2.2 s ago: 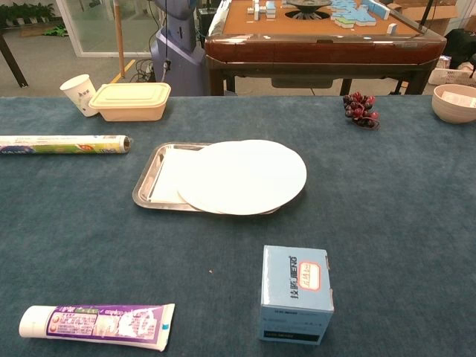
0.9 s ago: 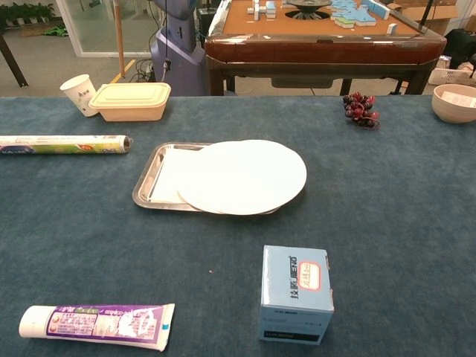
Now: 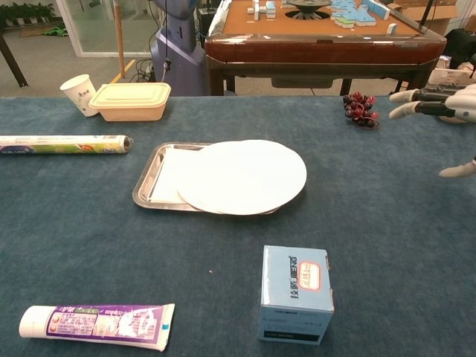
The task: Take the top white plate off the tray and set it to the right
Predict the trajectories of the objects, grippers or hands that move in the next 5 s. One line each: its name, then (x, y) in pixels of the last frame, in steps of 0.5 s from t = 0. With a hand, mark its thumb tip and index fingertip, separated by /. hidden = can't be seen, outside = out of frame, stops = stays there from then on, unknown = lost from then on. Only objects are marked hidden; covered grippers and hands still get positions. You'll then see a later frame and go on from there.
white paper plate: (248, 177) (248, 177) (248, 177) (248, 177) (248, 177) (248, 177) (248, 177) (245, 175) (242, 174) (236, 171) (232, 167)
robot hand: (441, 174)/(390, 116) (386, 176)/(338, 126) (351, 180)/(306, 136) (325, 178)/(283, 142) (313, 180)/(272, 146) (308, 181)/(267, 148) (302, 179)/(262, 146) (297, 175)/(264, 148) (293, 170)/(271, 153) (287, 165)/(272, 156) (283, 156)/(276, 156)

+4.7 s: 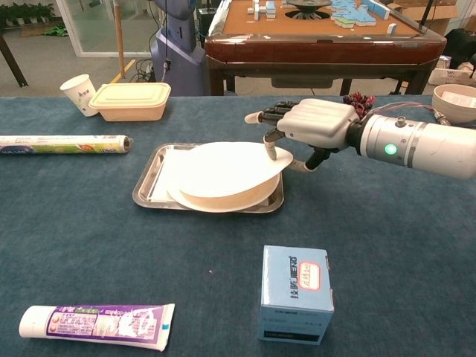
white paper plate: (234, 170) (231, 165) (232, 152) (207, 135) (201, 118) (236, 94) (289, 75) (335, 68) (359, 69) (354, 91) (356, 112)
white paper plate: (223, 176) (226, 177) (228, 177) (207, 175) stops
robot hand: (285, 162)/(274, 158) (282, 152)/(278, 155) (281, 138)/(276, 139) (250, 118)/(243, 118) (228, 89)/(222, 90) (250, 48)/(246, 48) (303, 19)/(299, 18) (356, 13)/(351, 12) (382, 19)/(378, 17) (373, 45)/(370, 44) (371, 68)/(368, 66)

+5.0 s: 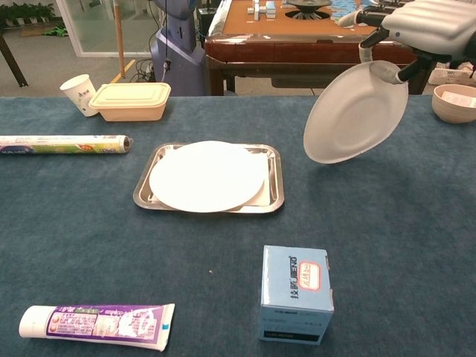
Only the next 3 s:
white paper plate: (356, 112) (357, 115) (362, 123) (373, 154) (379, 187) stops
robot hand: (371, 68)/(368, 66) (380, 83)/(363, 69) (397, 98)/(365, 72) (430, 129)/(385, 94) (463, 154)/(411, 115) (475, 145)/(422, 102) outside

